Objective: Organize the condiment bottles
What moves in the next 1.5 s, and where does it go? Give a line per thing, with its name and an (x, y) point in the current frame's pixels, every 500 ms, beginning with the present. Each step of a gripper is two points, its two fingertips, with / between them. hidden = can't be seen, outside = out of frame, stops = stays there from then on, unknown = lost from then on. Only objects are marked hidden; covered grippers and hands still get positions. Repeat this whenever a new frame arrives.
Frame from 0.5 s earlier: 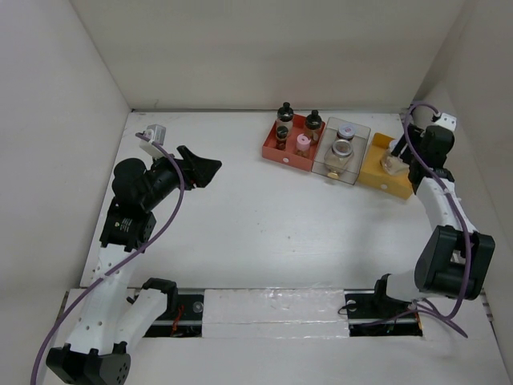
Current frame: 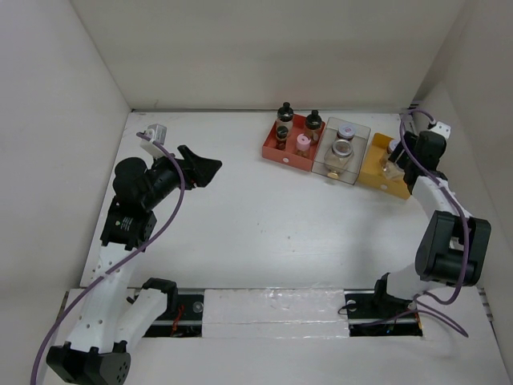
robot's right gripper: (396, 152)/(415, 162) (391, 155)/(411, 164) (396, 134)/(423, 145) (323, 150)/(351, 140)

